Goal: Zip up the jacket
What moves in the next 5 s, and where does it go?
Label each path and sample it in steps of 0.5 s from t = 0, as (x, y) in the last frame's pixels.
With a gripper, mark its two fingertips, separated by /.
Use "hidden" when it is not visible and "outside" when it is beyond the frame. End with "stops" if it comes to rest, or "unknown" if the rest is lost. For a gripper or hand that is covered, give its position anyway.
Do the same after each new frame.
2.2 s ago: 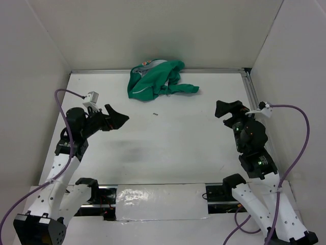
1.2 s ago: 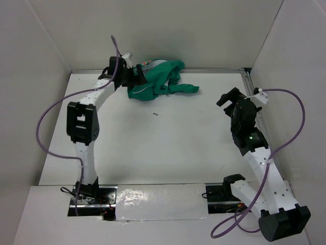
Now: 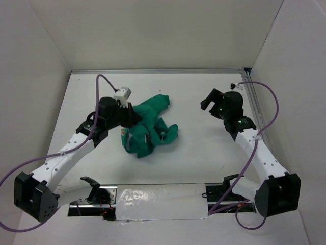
green jacket with gray lining: (149, 126) (145, 138) (145, 138) (151, 135) (171, 126) (191, 120) (197, 127) (198, 126) (177, 124) (158, 121) (158, 123)
robot's left gripper: (141, 118)/(141, 118) (128, 141)/(142, 141) (107, 141)/(120, 130) (130, 138)/(132, 136) (139, 112)/(139, 112) (126, 107)/(128, 106) (154, 116)/(167, 117) (169, 124)/(176, 125) (144, 118)/(144, 118) (121, 124)/(121, 124) (121, 127)/(121, 127)
robot's right gripper: (202, 103)/(216, 110) (164, 121)/(179, 123) (150, 133)/(162, 133) (161, 128)/(161, 128) (183, 102)/(184, 102) (213, 97)/(223, 100) (203, 99)/(220, 102) (184, 123)/(199, 122) (212, 117)/(212, 117) (209, 139)/(217, 150) (180, 91)/(196, 92)

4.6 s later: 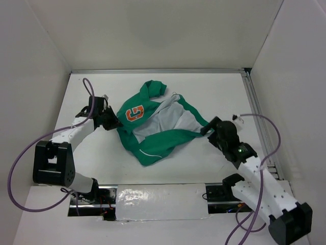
green jacket with gray lining: (158, 121) (158, 123) (158, 122) (158, 104) (162, 115) (160, 132) (157, 135) (157, 128) (155, 117) (150, 122) (148, 121)
robot's left gripper: (121, 125)/(121, 125) (122, 127)/(122, 127) (121, 124)/(121, 124) (118, 99)/(118, 99) (84, 95)/(84, 95) (115, 80)/(117, 80) (113, 97)/(126, 92) (134, 142)/(147, 138) (136, 102)/(147, 95) (128, 106)/(140, 101) (105, 147)/(118, 137)
robot's right gripper: (202, 129)/(214, 139) (177, 89)/(192, 88) (172, 104)/(182, 102) (189, 97)/(189, 97) (219, 84)/(219, 84) (202, 95)/(208, 97) (198, 104)/(215, 109) (177, 94)/(191, 95) (179, 126)/(193, 127) (184, 127)/(200, 129) (175, 136)/(190, 134)

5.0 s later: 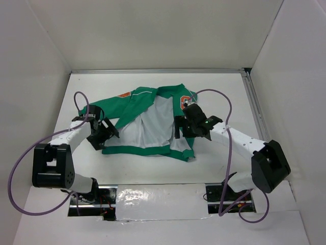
green jacket with gray lining: (148, 121) (148, 120) (151, 118) (154, 117) (153, 116) (152, 116) (151, 116) (151, 116) (151, 116) (151, 116) (150, 122)
robot's left gripper: (105, 147)/(118, 137) (98, 142)/(111, 131) (104, 143)/(118, 135) (119, 138)/(119, 138) (110, 104)/(110, 104) (159, 135)/(168, 138) (153, 151)/(169, 155) (151, 145)/(167, 147) (153, 146)/(162, 147) (157, 145)/(157, 145) (157, 155)/(159, 155)
robot's right gripper: (175, 136)/(190, 134) (169, 138)/(182, 137) (190, 123)/(202, 125) (187, 114)/(200, 116) (193, 123)/(206, 125) (201, 126)/(215, 131) (198, 127)/(213, 132) (196, 129)/(210, 133) (194, 132)/(209, 136) (191, 137)/(206, 140) (192, 136)/(205, 141)

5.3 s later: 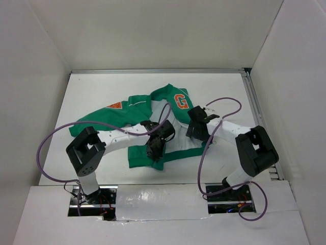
robot's left gripper: (155, 160)/(158, 161) (157, 169)/(167, 172) (155, 173)/(170, 173) (155, 171)/(171, 169) (163, 170)/(166, 170) (157, 164)/(157, 164) (151, 160)/(151, 160) (149, 158)/(149, 158) (149, 159)/(150, 159) (154, 165)/(154, 165) (154, 166)/(155, 166)
robot's right gripper: (192, 136)/(205, 141) (191, 135)/(205, 140) (192, 135)/(205, 141) (193, 133)/(206, 141) (197, 136)/(210, 143) (191, 135)/(206, 137) (191, 140)/(193, 140) (218, 123)/(218, 123) (222, 122)/(222, 122) (187, 138)/(194, 137) (179, 135)/(190, 134)

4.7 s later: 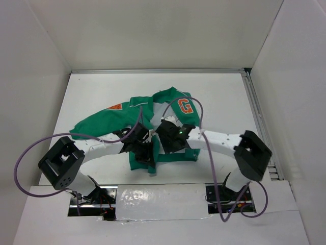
green jacket with gray lining: (144, 127) (144, 127) (145, 127) (148, 127) (146, 127) (146, 127) (146, 127) (146, 127) (149, 121) (154, 117) (157, 117)
robot's left gripper: (154, 166)/(154, 166) (155, 166)/(155, 166) (154, 166)/(156, 166) (153, 168)/(153, 168) (154, 163)/(154, 163) (152, 166)/(152, 166) (153, 166)/(154, 166) (154, 166)/(154, 166) (154, 159)/(154, 159) (152, 145)/(152, 145) (151, 144)/(151, 144)
robot's right gripper: (169, 150)/(179, 146) (186, 139)/(196, 140) (195, 134)/(195, 134) (208, 129)/(208, 129) (187, 138)/(189, 138) (176, 145)/(188, 143) (182, 148)/(194, 150) (183, 146)/(194, 149) (196, 147)/(196, 147) (198, 146)/(199, 146) (201, 151)/(201, 151)

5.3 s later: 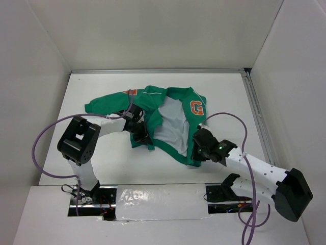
green jacket with gray lining: (157, 117) (158, 118) (158, 118) (156, 118) (155, 122) (154, 126) (153, 128) stops
robot's left gripper: (151, 143)/(151, 143) (151, 143)/(151, 143) (150, 145)/(150, 145) (150, 145)/(151, 145) (157, 143)/(157, 143) (161, 140)/(161, 140) (165, 139)/(165, 139) (164, 141)/(164, 141) (164, 141)/(164, 141) (165, 142)/(165, 142) (165, 144)/(165, 144)
robot's right gripper: (191, 158)/(191, 158) (181, 161)/(191, 161) (183, 163)/(189, 163) (186, 162)/(186, 162) (180, 144)/(180, 144) (172, 141)/(172, 141) (169, 145)/(169, 145) stops

